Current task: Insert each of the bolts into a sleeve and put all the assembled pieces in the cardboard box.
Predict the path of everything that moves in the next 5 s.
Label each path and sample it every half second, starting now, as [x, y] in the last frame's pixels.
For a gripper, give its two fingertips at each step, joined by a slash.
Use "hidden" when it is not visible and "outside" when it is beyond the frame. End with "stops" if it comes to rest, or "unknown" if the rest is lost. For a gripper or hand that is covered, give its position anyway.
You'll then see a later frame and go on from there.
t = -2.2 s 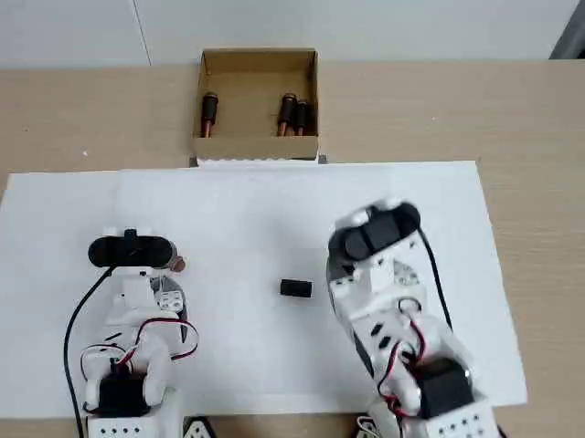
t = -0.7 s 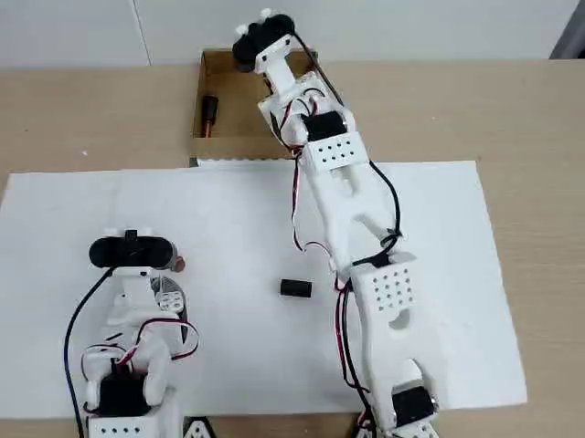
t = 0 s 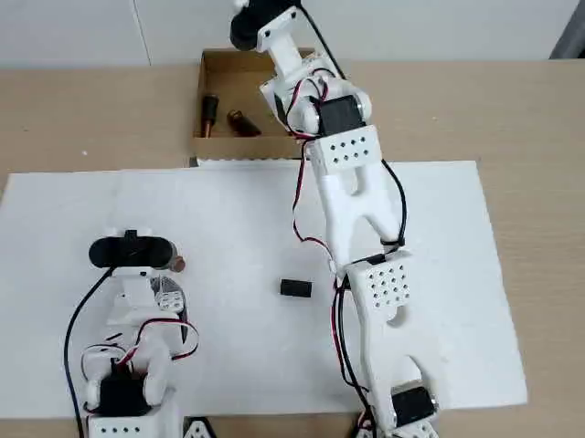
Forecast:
copper bolt assembled with black sleeve: [244, 124] [229, 140] stops
left gripper: [156, 277]/[164, 276] [156, 277]/[164, 276] [156, 277]/[164, 276] [156, 277]/[164, 276] [156, 277]/[164, 276] [156, 277]/[164, 276] [156, 277]/[164, 276] [156, 277]/[164, 276] [146, 272]/[154, 271] [136, 266]/[144, 265] [126, 260]/[134, 259]
right gripper: [268, 92]/[295, 80] [281, 102]/[309, 90] [289, 101]/[320, 90] [314, 196]/[337, 179] [286, 273]/[303, 252] [280, 292]/[295, 267] [282, 306]/[296, 277] [283, 299]/[292, 282] [319, 292]/[331, 277] [355, 285]/[370, 272] [391, 278]/[409, 266]

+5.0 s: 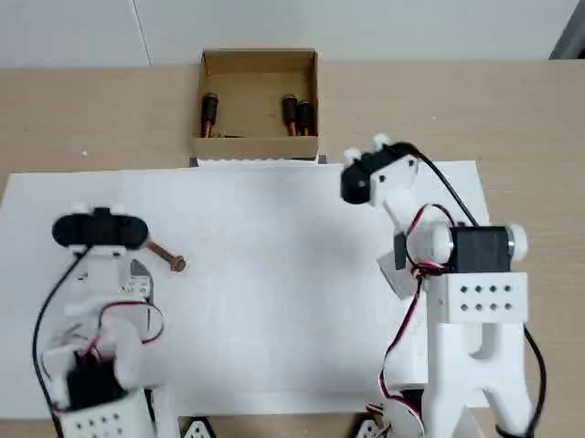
copper bolt: [161, 253] [161, 253] [161, 253] [161, 253] [161, 253] [160, 252] [159, 250] [157, 247] [155, 243] [152, 239] [150, 235]
left gripper: [126, 260]/[134, 259] [119, 250]/[142, 250] [137, 262]/[159, 255] [147, 258]/[169, 250] [153, 253]/[174, 246] [157, 255]/[175, 249] [160, 257]/[173, 252] [162, 260]/[172, 256] [160, 253]/[172, 239] [157, 244]/[171, 217] [154, 235]/[171, 195]
right gripper: [391, 278]/[409, 266] [409, 287]/[428, 276] [418, 288]/[437, 279] [419, 298]/[439, 289] [418, 304]/[438, 296] stops

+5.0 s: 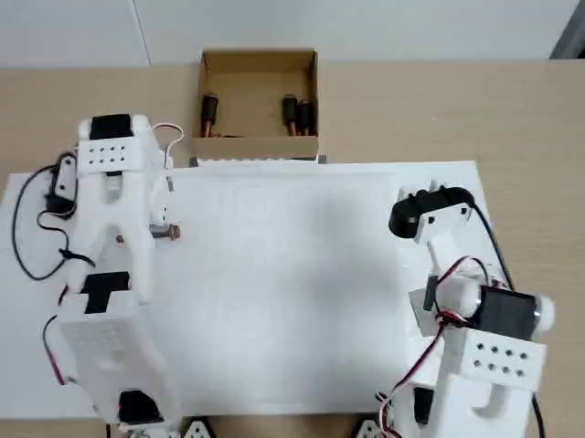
copper bolt: [150, 235] [150, 235] [150, 235] [150, 235] [150, 235] [150, 229] [149, 215] stops
left gripper: [154, 235]/[171, 195] [138, 231]/[181, 214] [122, 227]/[163, 247] [131, 219]/[148, 249] [150, 223]/[164, 252] [155, 221]/[160, 235] [161, 197]/[166, 207] [166, 190]/[173, 198] [156, 194]/[163, 205] [148, 187]/[161, 204] [143, 182]/[158, 201]

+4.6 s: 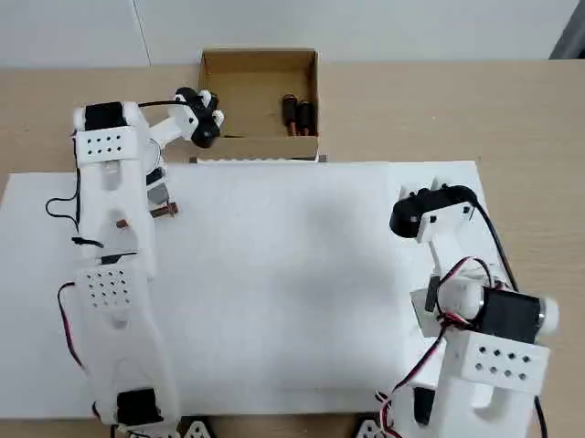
black sleeve: hidden hidden hidden hidden hidden hidden hidden [424, 284] [376, 283] [329, 281] [290, 279]
copper bolt: [149, 215] [149, 215] [149, 215] [149, 215] hidden hidden hidden [238, 207] [248, 222] [257, 237] [266, 250]
left gripper: [146, 185]/[161, 203] [142, 181]/[157, 200] [149, 194]/[160, 209] [156, 208]/[163, 219] [168, 196]/[174, 207] [190, 199]/[197, 207] [212, 201]/[223, 206] [228, 200]/[243, 204] [234, 212]/[250, 213] [239, 223]/[257, 222] [246, 234]/[265, 231]
right gripper: [419, 305]/[439, 297] [419, 305]/[439, 297] [419, 305]/[439, 297] [419, 305]/[439, 297] [419, 305]/[439, 297] [424, 302]/[444, 294] [425, 292]/[446, 287] [412, 282]/[434, 279] [365, 284]/[386, 277] [318, 286]/[338, 275] [280, 286]/[299, 272]

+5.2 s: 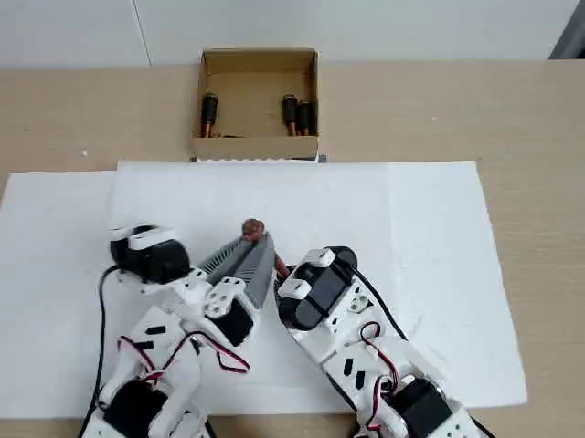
black sleeve: [290, 276] hidden [291, 276] [299, 272] [324, 260] [351, 221] [329, 147] [303, 91] hidden hidden hidden
copper bolt: [268, 251] [280, 271] [291, 283] [301, 278] [327, 263] [356, 249] hidden [303, 93] hidden hidden [275, 114]
left gripper: [249, 236]/[268, 233] [264, 260]/[282, 260] [268, 262]/[290, 282] [233, 245]/[247, 257] [199, 242]/[206, 243] [187, 259]/[195, 259] [187, 265]/[196, 265] stops
right gripper: [279, 284]/[298, 269] [279, 285]/[298, 270] [280, 284]/[299, 269] [288, 280]/[308, 266] [314, 265]/[335, 254] [339, 222]/[362, 215] [317, 150]/[338, 143] [284, 104]/[300, 95] [267, 108]/[288, 87] [262, 103]/[296, 66] [265, 94]/[302, 58]

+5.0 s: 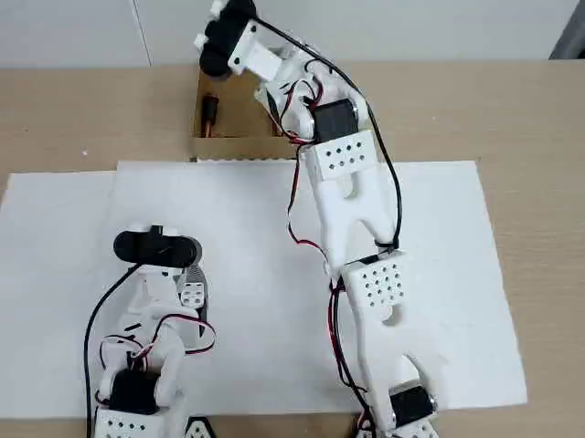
right gripper: [265, 94]/[302, 58] [341, 80]/[404, 46] [417, 65]/[506, 34] [453, 90]/[548, 64] [428, 174]/[498, 157] [403, 257]/[449, 250] [394, 286]/[429, 281] stops

